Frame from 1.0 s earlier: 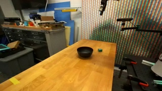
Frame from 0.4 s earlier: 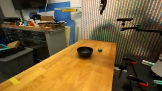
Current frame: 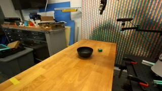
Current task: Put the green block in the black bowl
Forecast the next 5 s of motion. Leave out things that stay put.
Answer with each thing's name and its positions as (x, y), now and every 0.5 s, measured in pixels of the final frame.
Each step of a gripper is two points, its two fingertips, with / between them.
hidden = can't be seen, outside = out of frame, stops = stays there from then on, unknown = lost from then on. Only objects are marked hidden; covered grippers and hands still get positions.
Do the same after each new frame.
gripper: (101, 14)/(100, 11) (102, 19)/(102, 17) (104, 27)/(105, 27) (104, 34)/(106, 36) (103, 39)/(105, 41) (101, 43)/(104, 46) (101, 46)/(104, 49) (99, 47)/(102, 51) (100, 49)/(102, 52) (100, 50)/(101, 51) (100, 49)/(101, 50)

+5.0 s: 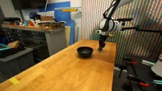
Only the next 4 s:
green block: (100, 49) (97, 45) (92, 42) (87, 41) (84, 44) (83, 48) (83, 50) (84, 51) (85, 53)
gripper: (100, 49)/(101, 50) (97, 45)/(98, 46) (92, 41)/(93, 42) (87, 41)/(88, 42) (85, 44)/(85, 45) (84, 48)/(84, 49) (84, 50)/(84, 52) (83, 48)/(83, 50) (82, 43)/(80, 44)

